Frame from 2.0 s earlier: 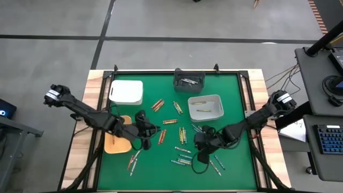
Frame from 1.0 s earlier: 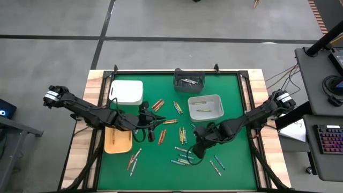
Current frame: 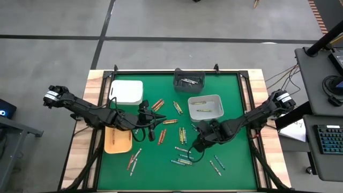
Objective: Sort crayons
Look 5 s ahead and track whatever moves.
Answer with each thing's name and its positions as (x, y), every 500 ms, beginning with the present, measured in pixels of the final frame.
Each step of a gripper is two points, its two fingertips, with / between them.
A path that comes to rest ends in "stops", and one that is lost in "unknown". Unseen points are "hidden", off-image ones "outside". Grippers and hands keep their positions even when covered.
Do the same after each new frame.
blue crayon: (198, 130) (198, 130) (198, 130) (198, 130) (198, 130) (197, 130) (195, 130) (190, 129) (179, 124) (173, 114) (168, 103)
robot's left gripper: (166, 117)/(166, 119) (166, 116)/(166, 117) (165, 113)/(166, 115) (165, 113)/(166, 115) (165, 113)/(166, 115) (165, 113)/(166, 114) (167, 118)/(167, 119) (168, 122)/(168, 123) (166, 125)/(166, 126) (164, 123)/(164, 124) (147, 107)/(147, 109)
robot's right gripper: (198, 136)/(199, 134) (199, 134)/(201, 133) (200, 136)/(201, 134) (201, 136)/(203, 135) (201, 137)/(202, 136) (201, 137)/(201, 137) (200, 137)/(200, 137) (191, 132)/(192, 132) (180, 128)/(180, 127) (176, 123)/(176, 123) (169, 107)/(169, 106)

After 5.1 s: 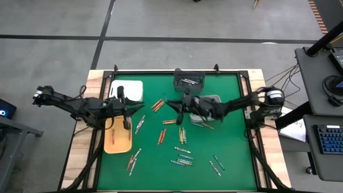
blue crayon: (167, 101) (152, 93) (138, 86) (133, 84) (134, 85) (135, 86) (135, 88) stops
robot's left gripper: (144, 103)/(144, 104) (134, 92)/(135, 93) (131, 89)/(132, 91) (131, 89)/(132, 91) (131, 89)/(132, 91) (131, 90)/(132, 91) (136, 94)/(137, 96) (138, 99)/(139, 100) (144, 118)/(144, 119) (153, 129)/(153, 130) (157, 122)/(158, 124)
robot's right gripper: (166, 101)/(166, 101) (145, 83)/(145, 82) (134, 82)/(134, 82) (134, 83)/(134, 83) (134, 83)/(134, 82) (134, 84)/(135, 81) (161, 95)/(162, 93) (182, 101)/(183, 100) (196, 136)/(197, 135) (207, 149)/(207, 147) (194, 141)/(195, 140)

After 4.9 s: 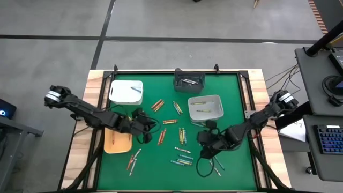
robot's left gripper: (156, 123)/(156, 124) (155, 121)/(155, 122) (156, 109)/(157, 110) (163, 93)/(164, 95) (162, 100)/(162, 101) (159, 99)/(159, 100) (158, 97)/(159, 98) (157, 98)/(159, 100) (157, 97)/(159, 101) (158, 99)/(159, 102) (159, 99)/(159, 100)
robot's right gripper: (198, 140)/(198, 138) (196, 141)/(196, 140) (196, 135)/(196, 133) (190, 112)/(190, 110) (192, 106)/(192, 105) (192, 107)/(193, 105) (191, 105)/(191, 103) (191, 101)/(191, 99) stops

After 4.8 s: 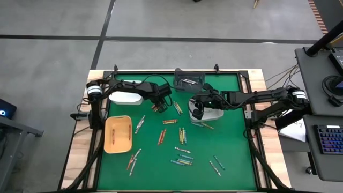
orange crayon: (156, 103) hidden hidden hidden hidden hidden hidden hidden hidden (121, 124) (121, 124)
robot's left gripper: (158, 99)/(159, 101) (163, 93)/(163, 93) (164, 85)/(164, 85) (140, 118)/(140, 118) (122, 129)/(122, 129) (121, 127)/(121, 127) (121, 125)/(121, 125) (122, 123)/(122, 124) (127, 122)/(127, 125) (149, 112)/(149, 114) (155, 100)/(155, 101)
robot's right gripper: (190, 101)/(191, 99) (190, 101)/(191, 99) (188, 101)/(189, 99) (187, 105)/(188, 103) (187, 105)/(188, 103) (187, 105)/(188, 103) (187, 105)/(188, 103) (187, 105)/(187, 104) (186, 108)/(186, 107) (192, 111)/(192, 109) (186, 89)/(187, 87)

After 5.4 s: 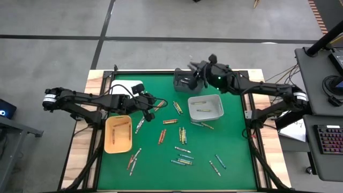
robot's right gripper: (188, 65)/(189, 64) (199, 113)/(200, 112) (219, 133)/(220, 132) (213, 132)/(213, 131) (209, 127)/(210, 124) (208, 129)/(210, 124) (212, 131)/(214, 127) (209, 129)/(211, 126) (210, 129)/(212, 126) (212, 128)/(212, 127) (214, 131)/(214, 131)

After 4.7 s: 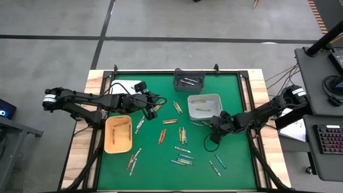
yellow crayon: (208, 125) (210, 128) (205, 112) hidden hidden hidden hidden hidden hidden hidden hidden
robot's left gripper: (159, 95)/(160, 97) (159, 95)/(160, 97) (159, 95)/(160, 97) (158, 96)/(159, 98) (158, 97)/(158, 98) (156, 101)/(156, 102) (154, 112)/(155, 113) (148, 120)/(148, 121) (144, 115)/(145, 116) stops
robot's right gripper: (212, 129)/(212, 129) (215, 132)/(215, 132) (214, 119)/(214, 119) (213, 104)/(213, 104) (209, 104)/(210, 103) (208, 104)/(209, 101) (207, 105)/(207, 103) (193, 108)/(193, 106) (191, 108)/(191, 106) stops

